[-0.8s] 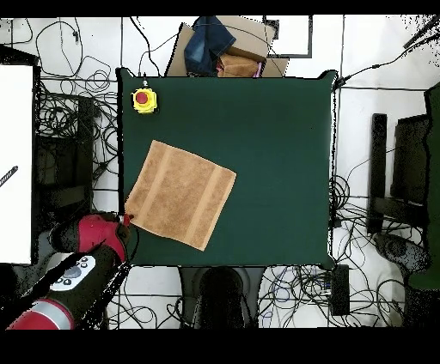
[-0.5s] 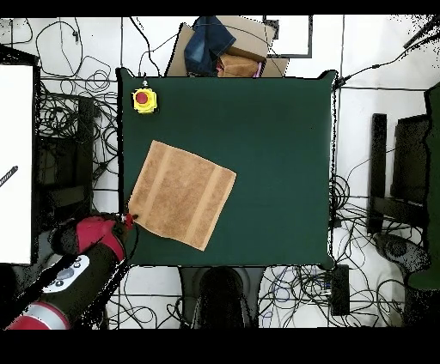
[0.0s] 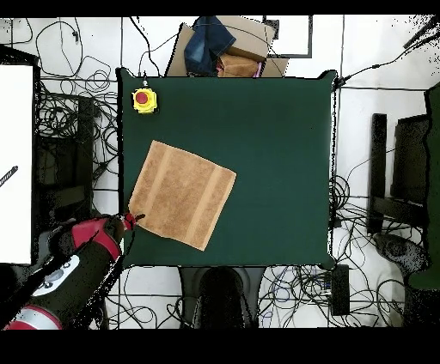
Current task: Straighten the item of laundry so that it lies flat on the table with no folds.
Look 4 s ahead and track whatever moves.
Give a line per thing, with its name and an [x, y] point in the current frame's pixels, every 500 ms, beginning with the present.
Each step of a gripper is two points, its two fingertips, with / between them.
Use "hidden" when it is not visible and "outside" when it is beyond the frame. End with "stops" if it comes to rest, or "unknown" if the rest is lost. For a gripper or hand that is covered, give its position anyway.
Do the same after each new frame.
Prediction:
gripper: [138, 216]/[142, 215] [136, 218]/[145, 215] [133, 219]/[142, 215] [112, 224]/[123, 221] [104, 217]/[116, 213] [107, 214]/[119, 211] [112, 217]/[124, 214] [127, 206]/[140, 204] [140, 207]/[152, 205]

